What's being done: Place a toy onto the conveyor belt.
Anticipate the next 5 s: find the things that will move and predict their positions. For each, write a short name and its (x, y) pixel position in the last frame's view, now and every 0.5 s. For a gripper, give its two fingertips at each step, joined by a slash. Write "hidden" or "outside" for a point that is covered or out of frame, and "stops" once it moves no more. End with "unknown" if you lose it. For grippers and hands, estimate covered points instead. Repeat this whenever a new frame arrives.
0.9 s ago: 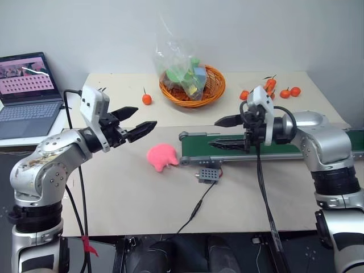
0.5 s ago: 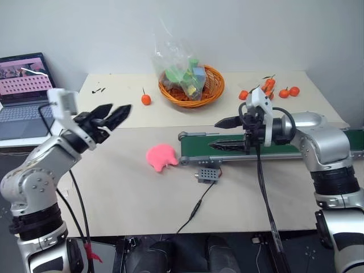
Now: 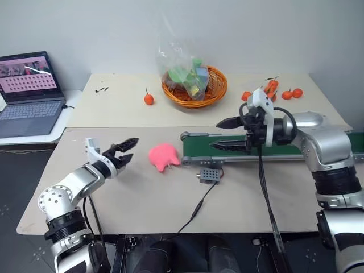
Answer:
pink plush toy: (163, 157) (163, 157) (163, 157) (164, 156) (165, 156) (154, 132) (151, 114) (188, 129) (197, 137) (211, 140) (235, 139)
left gripper: (134, 154)/(139, 138) (142, 160)/(146, 142) (148, 159)/(151, 146) (153, 159)/(156, 149) (157, 158)/(160, 152) (151, 132)/(152, 133) (153, 114)/(152, 120) (191, 130)/(189, 135) (200, 136)/(198, 141) (203, 126)/(202, 149) (176, 119)/(188, 139)
right gripper: (216, 126)/(210, 144) (218, 128)/(212, 147) (220, 128)/(214, 147) (223, 127)/(216, 146) (225, 127)/(218, 146) (222, 127)/(215, 146) (220, 127)/(213, 146) (226, 126)/(218, 146) (231, 126)/(223, 146) (231, 125)/(221, 144) (227, 125)/(217, 143)

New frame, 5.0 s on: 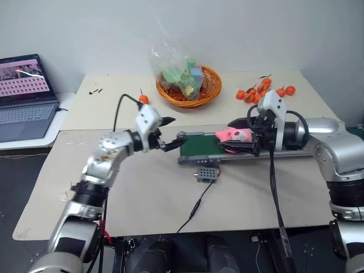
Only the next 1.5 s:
pink plush toy: (235, 139) (267, 139) (299, 138) (330, 137)
left gripper: (176, 119)/(188, 139) (146, 119)/(159, 137) (145, 110)/(163, 125) (147, 112)/(165, 127)
right gripper: (227, 125)/(217, 143) (218, 123)/(211, 144) (215, 122)/(208, 142) (214, 122)/(207, 142)

